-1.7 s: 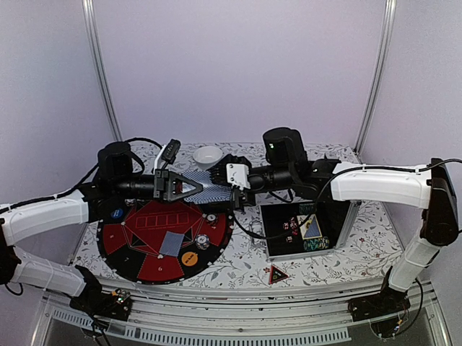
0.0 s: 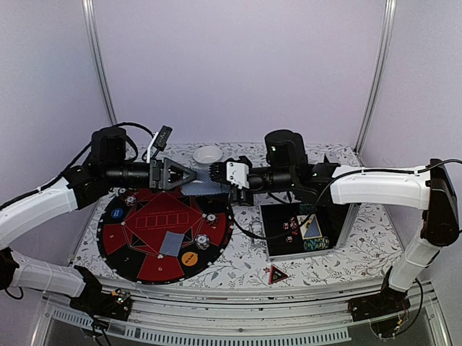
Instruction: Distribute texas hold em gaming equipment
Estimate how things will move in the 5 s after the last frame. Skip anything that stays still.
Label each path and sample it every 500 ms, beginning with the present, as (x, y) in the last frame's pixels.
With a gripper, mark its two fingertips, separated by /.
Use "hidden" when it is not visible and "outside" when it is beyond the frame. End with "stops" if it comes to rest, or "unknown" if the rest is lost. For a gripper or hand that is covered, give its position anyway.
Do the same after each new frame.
deck of blue-backed cards: (212, 183) (212, 183) (212, 182) (212, 182) (212, 181) (212, 178) (213, 174) (227, 173) (245, 175) (253, 181) (258, 183)
blue-backed playing card: (201, 182) (201, 182) (200, 180) (198, 180) (195, 179) (200, 213) (208, 257) (210, 271) stops
blue-backed playing card: hidden hidden hidden hidden (209, 180) (210, 177) (211, 172) (225, 171) (243, 173) (251, 179) (256, 182)
robot's left gripper: (190, 178)/(196, 175) (182, 180)/(189, 180) (180, 178)/(186, 178) (182, 176)/(185, 176) (180, 174)/(183, 174) (178, 173)/(182, 173) (177, 172)/(182, 173) (174, 202)/(181, 205) (190, 260)/(198, 258) (195, 271)/(204, 267) (194, 270)/(203, 266)
robot's right gripper: (208, 196)/(208, 175) (209, 195)/(209, 175) (209, 195)/(210, 174) (209, 194)/(210, 174) (209, 194)/(210, 174) (210, 193)/(211, 174) (212, 190)/(213, 171) (236, 181)/(240, 164) (248, 189)/(253, 173) (256, 196)/(261, 180) (260, 200)/(264, 184)

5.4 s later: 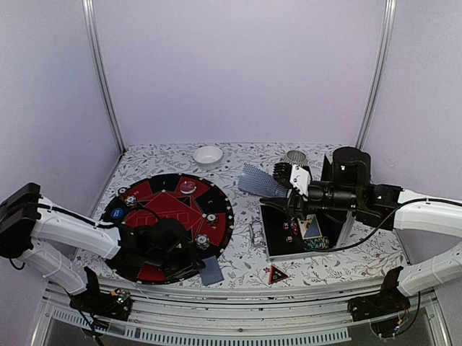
deck of blue-backed cards: (260, 182) (260, 183) (260, 183) (260, 186) (259, 188) (258, 189) (251, 192) (243, 191) stops
blue-backed playing card: (210, 271) (207, 251) (203, 231) (161, 223) (124, 230) (112, 234) stops
blue-backed playing card: (258, 180) (258, 181) (258, 182) (257, 184) (257, 187) (256, 188) (249, 190) (240, 190) (237, 190) (235, 191) (233, 192)
robot's left gripper: (198, 269)/(204, 266) (206, 266)/(206, 266) (199, 230)/(199, 230) (113, 216)/(113, 216) (107, 234)/(107, 234) (103, 243)/(105, 234) (93, 206)/(100, 189) (191, 161)/(206, 157) (217, 170)/(230, 171) (218, 181)/(230, 183) (213, 177)/(226, 179)
robot's right gripper: (261, 198)/(265, 181) (261, 200)/(265, 183) (262, 199)/(265, 183) (262, 203)/(265, 186) (261, 205)/(265, 188) (261, 206)/(264, 189) (254, 207)/(256, 191) (243, 206)/(245, 190) stops

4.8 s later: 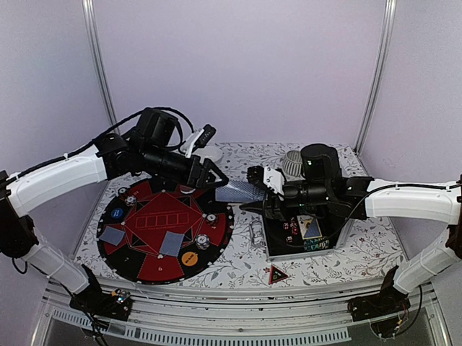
blue-backed playing card: (235, 192) (232, 192) (232, 192) (230, 192) (226, 190) (222, 188) (203, 167) (155, 206) (164, 234) (166, 239) (167, 245)
robot's left gripper: (215, 180)/(228, 182) (214, 179)/(226, 181) (211, 186)/(222, 187) (214, 189)/(218, 190) (213, 187)/(213, 187) (207, 183)/(207, 183) (187, 163)/(187, 163) (147, 201)/(147, 201) (154, 236)/(154, 236) (157, 240)/(157, 240) (158, 248)/(158, 248)

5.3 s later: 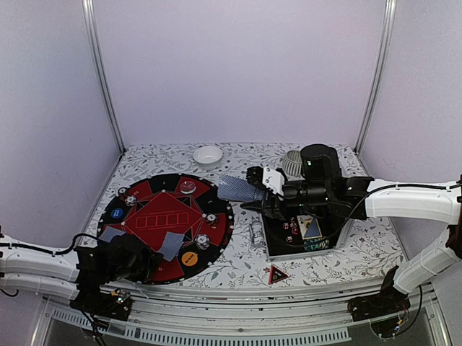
robot's left gripper: (161, 256)/(161, 256) (159, 258)/(159, 257) (161, 262)/(162, 255) (164, 266)/(166, 255) (154, 257)/(158, 242) (175, 177)/(196, 166) (215, 173)/(233, 175) (211, 180)/(227, 182) (208, 181)/(222, 182) (214, 188)/(226, 188) (212, 185)/(224, 185)

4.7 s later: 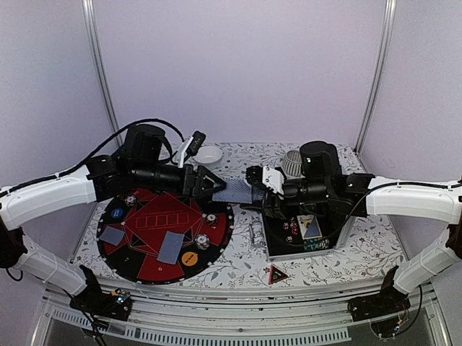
blue-backed playing card: (232, 191) (232, 191) (232, 191) (232, 191) (229, 190) (225, 186) (187, 150) (156, 160) (126, 173) (124, 188) (143, 204)
robot's left gripper: (213, 185)/(225, 185) (210, 182)/(220, 182) (212, 186)/(218, 186) (217, 188)/(220, 188) (217, 186)/(218, 186) (212, 180)/(212, 180) (171, 150)/(171, 150) (103, 201)/(103, 201) (107, 185)/(107, 185) (111, 184)/(111, 184) (141, 208)/(141, 208)

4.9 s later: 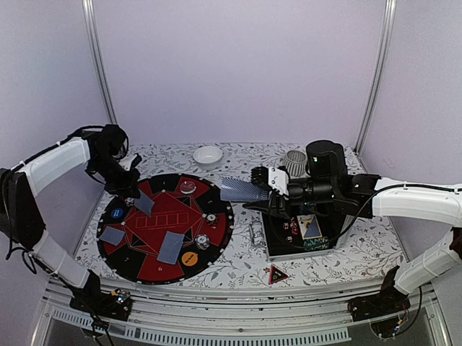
blue-backed playing card: (144, 203) (135, 216) (125, 230) (119, 238) (117, 238) (115, 238) stops
robot's left gripper: (139, 197)/(139, 197) (121, 222)/(121, 222) (120, 227)/(120, 227) (121, 232)/(121, 232) (116, 228)/(116, 228) (103, 230)/(113, 230) (117, 220)/(129, 221) (123, 240)/(130, 242) (122, 241)/(128, 242) stops

